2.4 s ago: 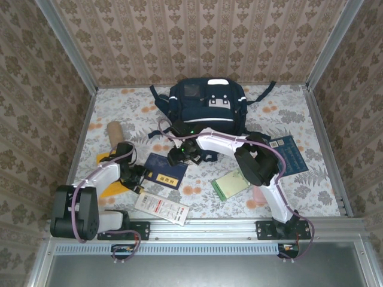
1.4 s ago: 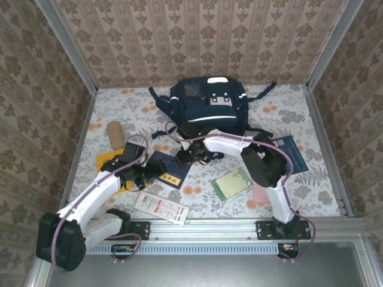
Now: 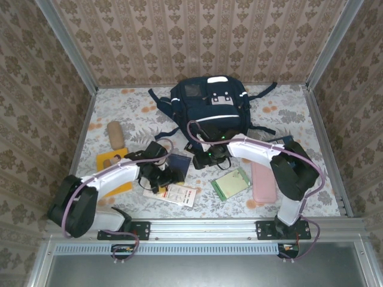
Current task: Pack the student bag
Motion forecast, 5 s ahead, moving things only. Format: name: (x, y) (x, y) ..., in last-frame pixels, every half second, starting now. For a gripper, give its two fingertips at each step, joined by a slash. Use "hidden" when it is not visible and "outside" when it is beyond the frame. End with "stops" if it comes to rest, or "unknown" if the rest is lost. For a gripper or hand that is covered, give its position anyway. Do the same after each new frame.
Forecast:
white booklet with red print: (170, 194) (171, 193) (171, 192) (169, 188) (215, 144) (255, 140) (254, 148) (254, 147) (254, 147) (254, 144) (244, 128)
robot's left gripper: (167, 189)/(182, 183) (145, 189)/(158, 179) (147, 190)/(159, 179) (148, 187)/(161, 177) (158, 132)/(174, 127) (204, 105)/(216, 107) (211, 113)/(221, 114) (217, 120)/(223, 120) (219, 120)/(220, 120) (217, 92)/(217, 92) (214, 83)/(214, 83)
robot's right gripper: (197, 166)/(209, 162) (192, 195)/(203, 194) (187, 195)/(199, 197) (179, 189)/(180, 189) (220, 152)/(221, 152) (255, 146)/(256, 147) (254, 155)/(255, 156) (252, 156)/(253, 157) (252, 155)/(253, 156) (254, 148)/(255, 149) (244, 135)/(244, 136)

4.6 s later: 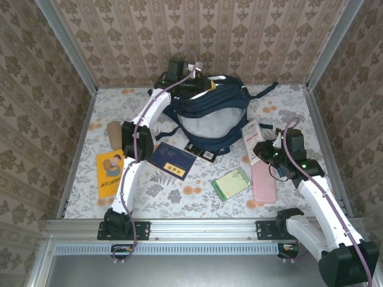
white booklet with red print: (254, 142) (241, 125) (214, 106) (212, 105) (210, 104) hidden hidden hidden hidden hidden hidden
pink pencil case: (263, 179) (263, 179) (263, 179) (263, 179) (263, 179) (261, 178) (256, 175) (252, 172) (251, 170) (255, 172) (257, 173)
green notepad: (231, 184) (231, 184) (231, 184) (231, 184) (231, 184) (229, 184) (226, 184) (223, 184) (219, 184) stops
robot's left gripper: (214, 87)/(214, 87) (215, 82)/(215, 82) (215, 79)/(215, 79) (211, 74)/(211, 74) (213, 76)/(213, 76) (214, 88)/(218, 84) (205, 95)/(211, 91) (209, 105)/(217, 101) (203, 112)/(210, 108) stops
robot's right gripper: (254, 148)/(255, 148) (241, 129)/(242, 130) (219, 107)/(219, 108) (212, 97)/(219, 107) (226, 116)/(237, 121) (253, 158)/(274, 166) (250, 161)/(271, 167) (240, 158)/(261, 163) (236, 157)/(256, 160) (250, 160)/(270, 168) (251, 169)/(272, 176)

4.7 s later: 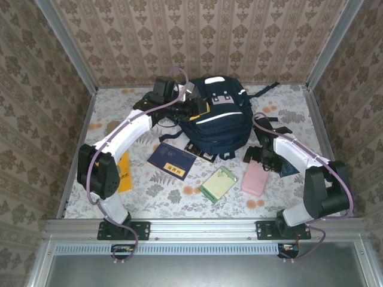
pink pencil case: (257, 173) (256, 173) (256, 173) (253, 162) (244, 156) (235, 153) (232, 153) (229, 151) (221, 133) (221, 120) (226, 117)
robot's left gripper: (202, 114)/(209, 110) (203, 114)/(210, 110) (203, 114)/(210, 110) (204, 117)/(211, 113) (219, 136)/(229, 132) (215, 127)/(224, 124) (220, 130)/(229, 127) (228, 133)/(232, 130) (213, 124)/(216, 120) (209, 101)/(210, 97) (215, 105)/(216, 101)
robot's right gripper: (250, 163)/(271, 170) (248, 170)/(269, 177) (245, 171)/(266, 179) (245, 164)/(263, 171) (228, 157)/(247, 157) (225, 158)/(243, 158) (222, 155)/(240, 154) (220, 154)/(238, 153) (225, 138)/(244, 143) (230, 128)/(237, 143) (236, 123)/(237, 131)

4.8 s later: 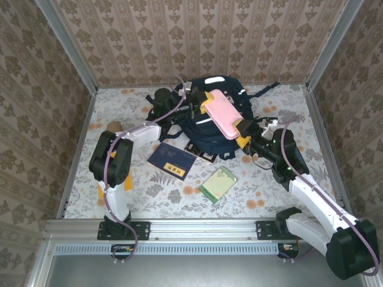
pink pencil case: (223, 114) (231, 122) (238, 130) (246, 138) (249, 136) (250, 136) (250, 137) (250, 138) (249, 140) (246, 143) (234, 127)
robot's left gripper: (213, 103)/(213, 98) (216, 111)/(217, 104) (205, 93)/(214, 89) (212, 113)/(219, 110) (217, 114)/(224, 112) (217, 117)/(223, 115) (218, 119)/(222, 117) (219, 122)/(220, 122) (218, 110)/(218, 110) (213, 85)/(213, 85) (214, 82)/(214, 82)
robot's right gripper: (234, 124)/(236, 135) (239, 126)/(239, 130) (248, 135)/(249, 139) (254, 144)/(257, 147) (258, 143)/(261, 147) (258, 143)/(261, 146) (259, 143)/(262, 147) (259, 144)/(261, 148) (258, 146)/(261, 150) (254, 148)/(256, 152) (241, 128)/(243, 134)

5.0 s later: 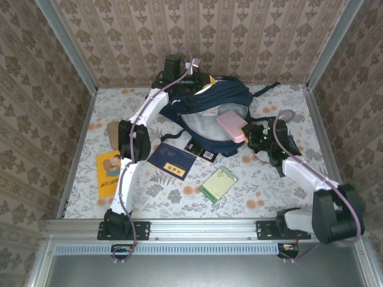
pink pencil case: (234, 127) (225, 121) (215, 114) (206, 108) hidden hidden hidden hidden hidden hidden hidden
brown glasses case: (116, 136) (116, 136) (116, 136) (116, 136) (116, 136) (116, 136) (116, 136) (116, 136) (115, 136) (122, 128) (156, 128)
robot's left gripper: (214, 82)/(214, 82) (214, 79)/(214, 79) (214, 77)/(214, 77) (209, 74)/(209, 74) (211, 83)/(211, 83) (199, 102)/(207, 98) (110, 110)/(126, 100) (108, 130)/(125, 124) (107, 139)/(122, 133) (117, 131)/(125, 124) (155, 125)/(162, 115)
robot's right gripper: (241, 129)/(243, 134) (225, 113)/(227, 118) (207, 100)/(209, 107) (207, 100)/(213, 114) (215, 119)/(228, 129) (232, 138)/(248, 144) (225, 149)/(243, 151) (219, 153)/(237, 153) (216, 154)/(233, 154) (215, 154)/(231, 154) (199, 142)/(212, 143)

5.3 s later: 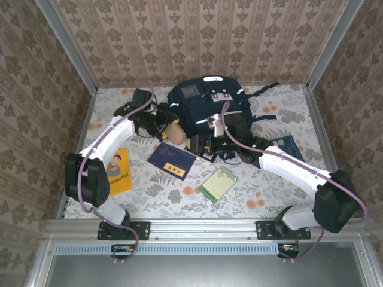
brown glasses case: (174, 132) (186, 136) (191, 132) (225, 133) (245, 137) (243, 148) (244, 174) (267, 176) (268, 180) (266, 184) (262, 190)
robot's left gripper: (169, 132)/(176, 122) (183, 138)/(191, 129) (183, 132)/(196, 121) (200, 96)/(213, 94) (211, 107)/(220, 104) (218, 115)/(225, 112) (218, 119)/(221, 118) (219, 119)/(219, 119) (220, 116)/(220, 116) (219, 113)/(219, 113) (219, 111)/(219, 111)
robot's right gripper: (188, 144)/(201, 144) (181, 147)/(191, 148) (190, 144)/(195, 145) (232, 142)/(238, 143) (240, 153)/(247, 154) (240, 154)/(248, 155) (241, 153)/(249, 154) (246, 157)/(266, 163) (263, 160)/(285, 168) (252, 165)/(272, 174) (250, 174)/(268, 187)

